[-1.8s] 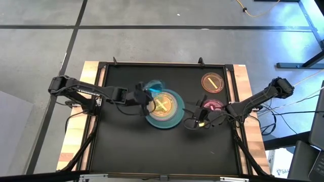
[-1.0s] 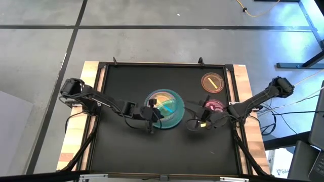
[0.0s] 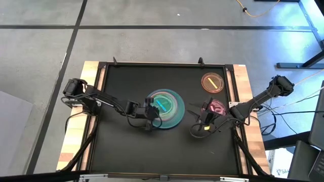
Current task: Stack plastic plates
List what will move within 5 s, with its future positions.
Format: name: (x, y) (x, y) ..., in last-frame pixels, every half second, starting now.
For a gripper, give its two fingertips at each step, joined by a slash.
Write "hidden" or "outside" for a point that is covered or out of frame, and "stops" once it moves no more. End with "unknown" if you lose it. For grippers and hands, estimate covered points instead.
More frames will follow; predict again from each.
translucent orange plate: (213, 82) (213, 82) (213, 82) (213, 82) (213, 82) (213, 82) (212, 82) (203, 83) (184, 89) (167, 99) (162, 104)
left gripper: (157, 111)/(156, 115) (153, 114)/(152, 118) (150, 117)/(149, 121) (149, 117)/(148, 122) stops
right gripper: (189, 104)/(186, 110) (193, 97)/(191, 102) (197, 90)/(195, 95) (200, 87)/(198, 92) (203, 87)/(200, 92) (204, 88)/(201, 91) (203, 88)/(202, 90) (197, 90)/(196, 92) (183, 96)/(182, 98) (172, 106)/(171, 108) (174, 112)/(173, 115)

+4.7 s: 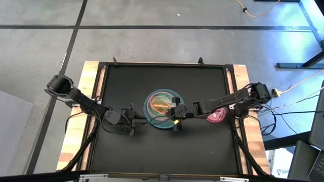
translucent pink plate: (214, 111) (214, 111) (214, 111) (208, 110) (194, 108) (180, 106) (170, 105) (167, 104) (163, 104) stops
left gripper: (147, 119)/(147, 123) (147, 119)/(147, 123) (147, 119)/(147, 123) (147, 119)/(147, 123) (147, 119)/(147, 123) (147, 119)/(147, 123) (147, 119)/(147, 123) (148, 118)/(148, 122) (148, 117)/(148, 122) (147, 108)/(147, 113) (141, 101)/(141, 105)
right gripper: (168, 111)/(168, 112) (177, 112)/(176, 117) (194, 114)/(192, 120) (203, 116)/(200, 121) (193, 115)/(191, 119) (183, 115)/(182, 117) (176, 114)/(176, 116) (174, 114)/(174, 118) (172, 114)/(173, 119) (180, 108)/(181, 114) (192, 102)/(194, 106)

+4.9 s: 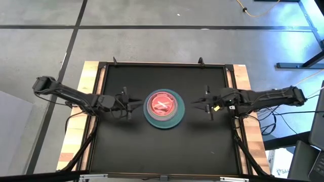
left gripper: (143, 100)/(143, 105) (133, 103)/(134, 105) (130, 106)/(130, 107) (128, 104)/(128, 105) stops
right gripper: (191, 103)/(193, 107) (198, 100)/(198, 101) (201, 104)/(201, 105) (203, 105)/(203, 106) stops

